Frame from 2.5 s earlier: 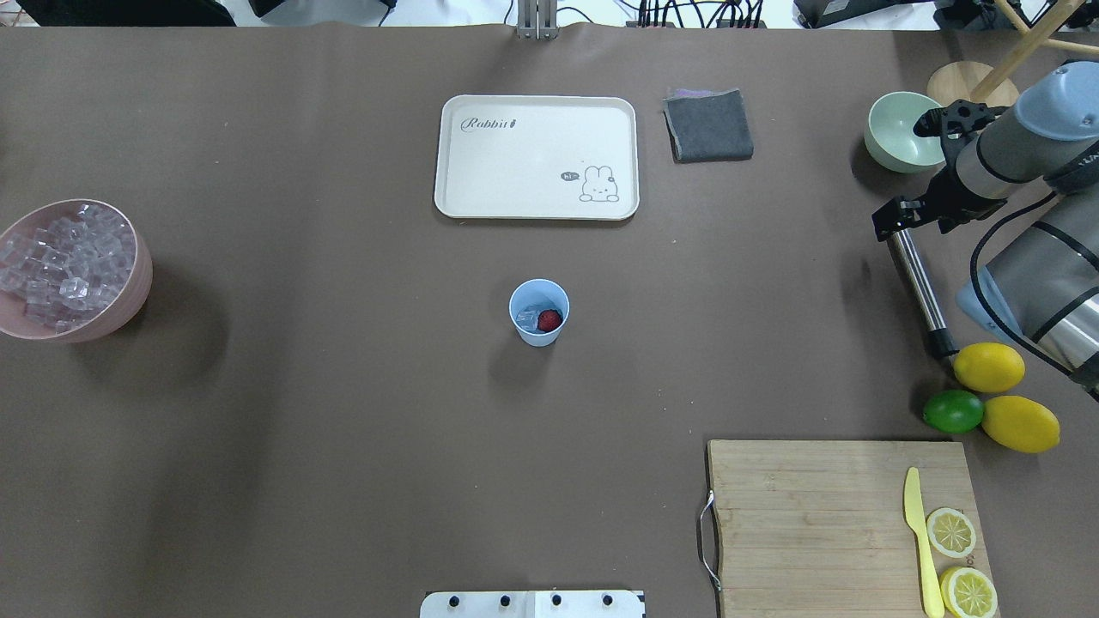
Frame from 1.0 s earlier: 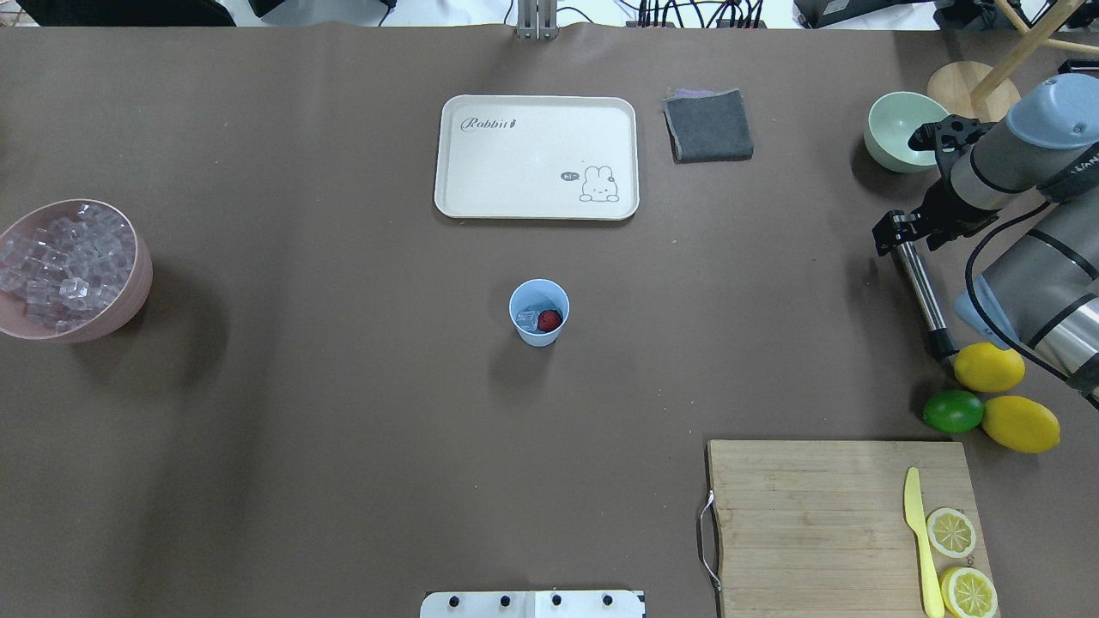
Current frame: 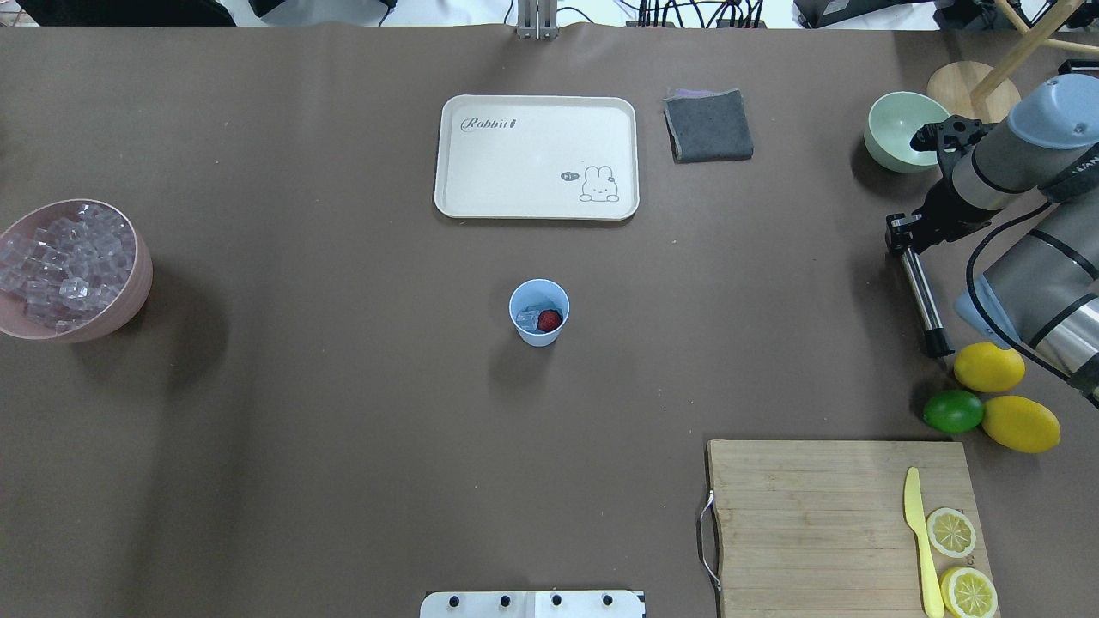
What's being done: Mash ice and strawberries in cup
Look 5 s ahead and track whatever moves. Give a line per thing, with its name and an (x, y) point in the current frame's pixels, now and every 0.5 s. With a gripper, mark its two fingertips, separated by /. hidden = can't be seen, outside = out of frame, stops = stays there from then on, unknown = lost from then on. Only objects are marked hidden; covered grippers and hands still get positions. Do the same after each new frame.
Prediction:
steel muddler with black tip: (920, 290) (900, 261) (897, 225) (882, 200) (870, 191) (809, 179) (705, 194) (593, 214) (520, 231) (516, 245) (508, 250)
robot's right gripper: (892, 251)/(909, 249) (870, 218)/(887, 216) (866, 182)/(884, 178) (846, 156)/(866, 150) (833, 151)/(852, 143) (773, 137)/(792, 127) (657, 161)/(672, 148) (553, 185)/(566, 168) (476, 205)/(490, 187) (485, 222)/(498, 204) (485, 245)/(498, 228)

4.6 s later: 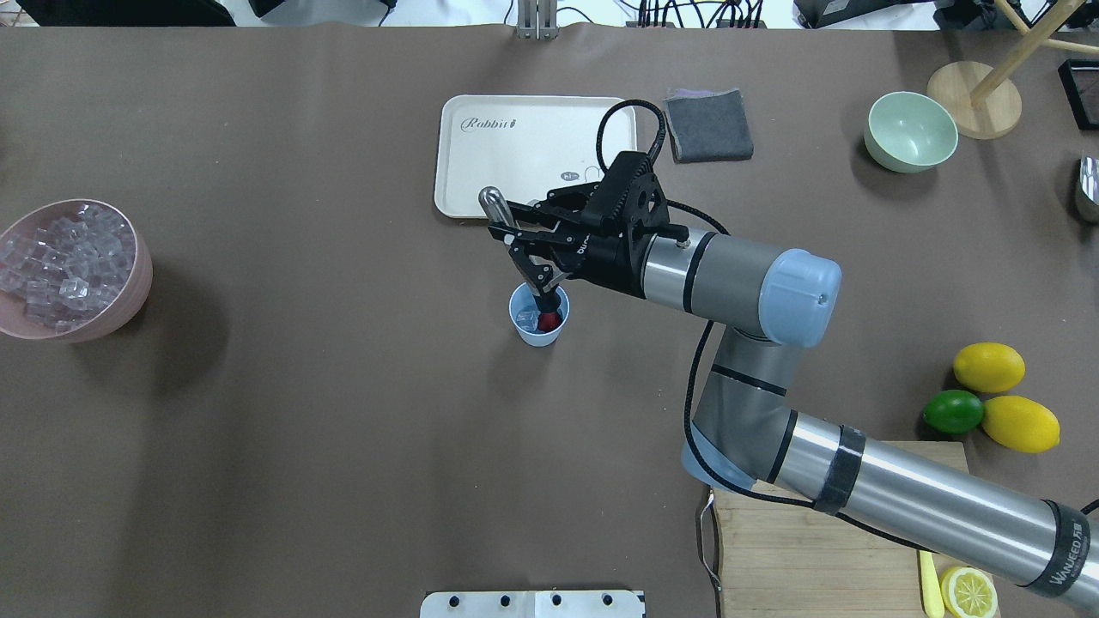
steel muddler with black tip: (519, 249) (504, 251) (498, 254) (507, 259) (521, 271) (517, 263) (498, 232) (557, 238) (650, 301) (746, 310) (820, 308)
robot's right gripper: (487, 227)/(500, 209) (483, 246)/(496, 229) (452, 222)/(468, 203) (473, 234)/(487, 216) (491, 249)/(504, 232) (485, 244)/(498, 228) (462, 200)/(478, 184) (515, 186)/(535, 176) (626, 251)/(646, 250) (728, 269)/(749, 270) (805, 267)/(824, 266)

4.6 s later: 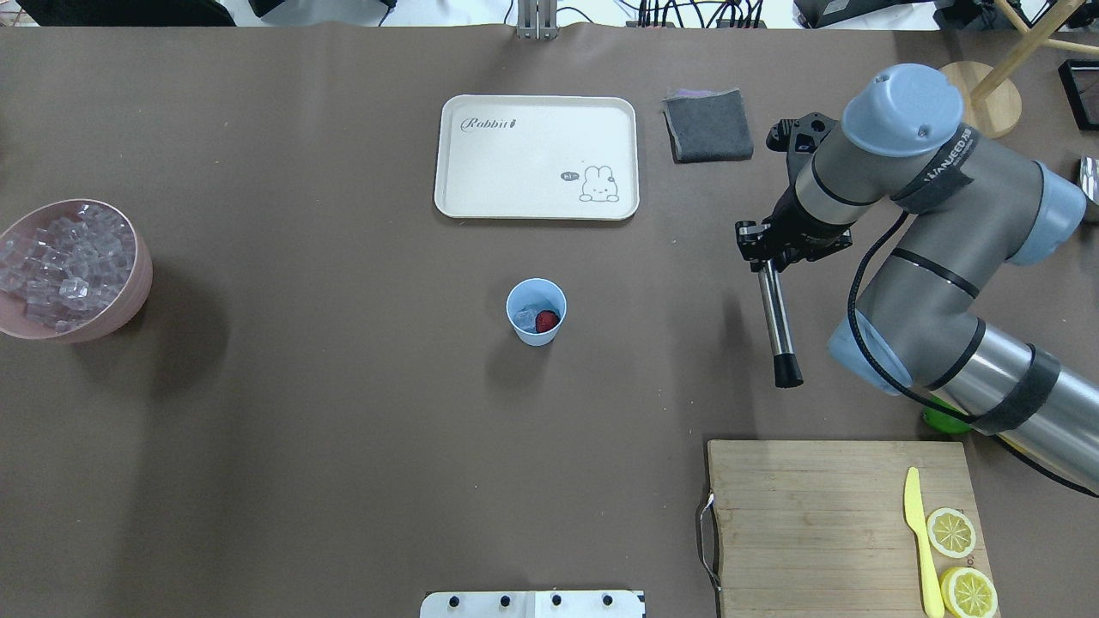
steel muddler with black tip: (774, 309) (839, 307) (862, 312) (865, 312) (861, 309) (842, 310) stops
robot's right gripper: (753, 267)/(773, 267) (816, 267)/(835, 266) (839, 271)/(858, 271) (841, 272)/(860, 271) (837, 269)/(856, 269) (816, 249)/(869, 249) (854, 213)/(915, 210) (960, 177)/(1025, 170) outside outside outside

